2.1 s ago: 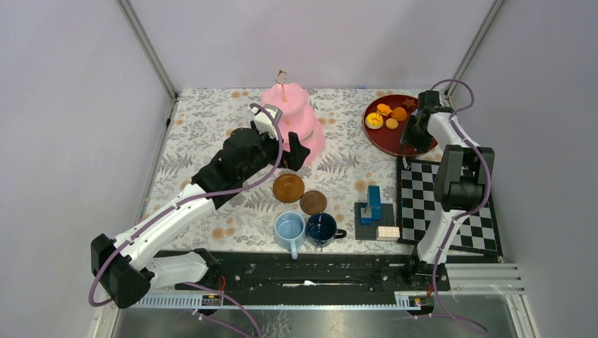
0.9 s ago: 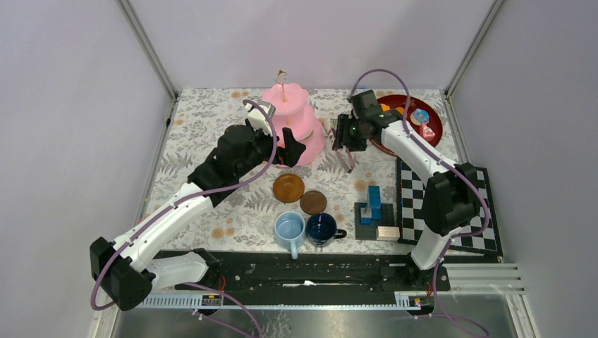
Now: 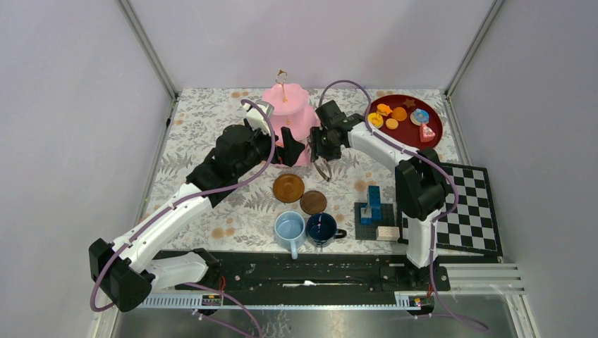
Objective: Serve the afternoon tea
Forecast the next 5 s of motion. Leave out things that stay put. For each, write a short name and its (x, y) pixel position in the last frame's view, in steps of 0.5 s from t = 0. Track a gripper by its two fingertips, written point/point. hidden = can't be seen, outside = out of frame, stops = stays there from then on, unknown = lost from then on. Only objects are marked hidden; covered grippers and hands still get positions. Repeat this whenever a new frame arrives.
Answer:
metal serving tongs: (319, 160) (316, 157) (316, 155) (320, 158) (332, 158) (384, 136) (423, 149) stops
robot's right gripper: (313, 160)/(324, 160) (312, 158)/(323, 157) (312, 156)/(323, 155) (314, 159)/(330, 158) (325, 157)/(340, 155) (383, 141)/(399, 144) (418, 147)/(435, 152) (415, 152)/(432, 158) (414, 152)/(430, 158) (413, 149)/(428, 155) (414, 149)/(425, 153)

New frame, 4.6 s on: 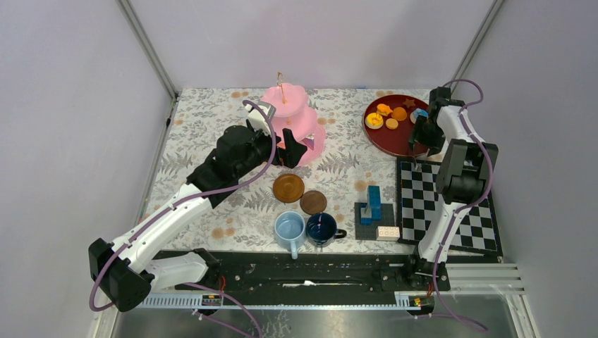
metal serving tongs: (420, 149) (420, 149) (409, 140) (368, 150) (328, 170) (314, 172) (312, 171) (312, 170) (318, 171) (324, 172) (346, 160)
pink and red cake slice: hidden hidden (403, 109) (363, 127) (317, 147) (302, 154) hidden hidden hidden (294, 150) (294, 150)
robot's right gripper: (413, 150)/(428, 155) (414, 149)/(425, 153) (413, 142)/(424, 147) (358, 145)/(370, 147) (321, 180)/(332, 178) (307, 175)/(318, 172) (307, 176)/(318, 172) (305, 175)/(319, 171) (306, 173)/(321, 168) (318, 174)/(333, 169) (346, 156)/(362, 153)

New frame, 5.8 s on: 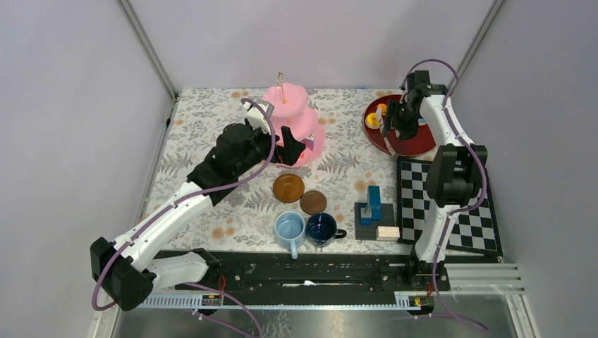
metal serving tongs: (387, 134) (383, 135) (382, 138) (381, 139) (380, 138) (381, 130) (378, 121) (341, 125) (322, 129) (316, 130) (315, 132)
yellow iced pastry: (374, 120) (374, 120) (374, 120) (374, 119) (375, 116) (375, 104) (369, 92) (326, 97) (308, 107) (301, 112) (299, 112)
robot's left gripper: (280, 137)/(305, 144) (280, 137)/(305, 144) (280, 137)/(305, 144) (280, 137)/(305, 144) (280, 137)/(305, 144) (278, 136)/(303, 143) (248, 124)/(276, 127) (230, 121)/(260, 119) stops
robot's right gripper: (382, 136)/(398, 139) (378, 136)/(392, 140) (376, 140)/(391, 144) (373, 139)/(388, 143) (372, 139)/(387, 142) (377, 136)/(389, 138) (370, 122)/(382, 123) (332, 131)/(344, 129) (315, 131)/(326, 128) (307, 132)/(320, 128) (307, 133)/(322, 128)

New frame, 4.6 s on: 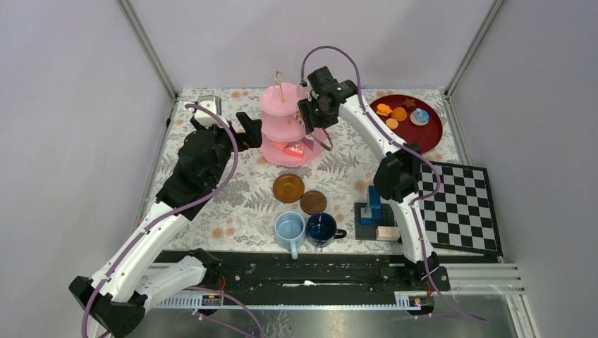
metal serving tongs: (315, 131) (315, 133) (336, 136) (365, 138) (406, 138) (414, 137) stops
robot's left gripper: (230, 122)/(259, 119) (230, 122)/(260, 119) (232, 123)/(262, 121) (233, 123)/(263, 121) (236, 123)/(265, 122) (237, 124)/(266, 122) (238, 124)/(268, 122) stops
robot's right gripper: (308, 133)/(321, 128) (308, 135)/(323, 130) (322, 141)/(337, 136) (370, 136)/(387, 136) (411, 141)/(430, 145) (408, 139)/(427, 144) (408, 138)/(428, 144) (405, 143)/(429, 150) (405, 150)/(428, 159) stops

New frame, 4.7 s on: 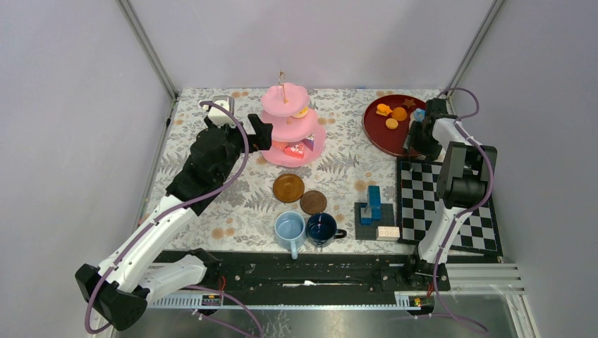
metal serving tongs: (412, 142) (414, 140) (415, 138) (415, 136) (416, 138) (414, 138) (384, 138) (335, 144) (310, 151) (303, 150) (296, 148)
blue iced donut: (420, 117) (420, 117) (420, 117) (420, 117) (420, 117) (417, 115) (381, 112) (323, 115) (294, 124) (288, 124) (281, 123)
robot's right gripper: (407, 153)/(425, 159) (410, 148)/(424, 153) (409, 144)/(425, 149) (410, 142)/(424, 145) (411, 142)/(423, 146) (414, 143)/(426, 146) (379, 139)/(392, 141) (332, 159)/(344, 157) (306, 158)/(318, 155) (296, 158)/(307, 154) (297, 158)/(309, 154)

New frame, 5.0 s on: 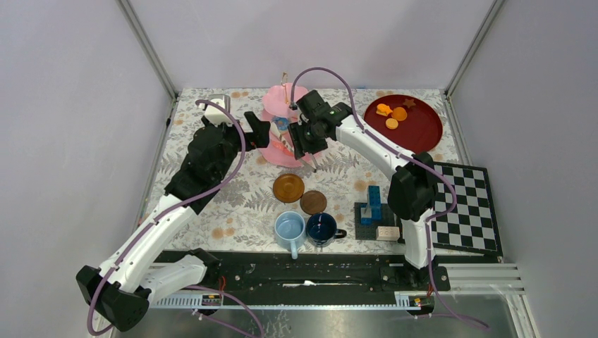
metal serving tongs: (296, 148) (297, 149) (303, 151) (338, 155) (395, 138) (407, 131) (403, 130) (400, 129) (392, 131) (371, 135) (349, 140)
round orange cookie: (399, 114) (399, 114) (399, 114) (399, 114) hidden (399, 114) (399, 114) (399, 114) (390, 114) (364, 114) (338, 115)
robot's right gripper: (297, 158)/(309, 154) (296, 158)/(310, 154) (304, 160)/(318, 156) (335, 168)/(348, 164) (395, 141)/(409, 143) (403, 137)/(416, 140) (398, 132)/(411, 136) (396, 132)/(408, 136) (397, 135)/(408, 138) (402, 138)/(414, 141) (357, 141)/(369, 142)

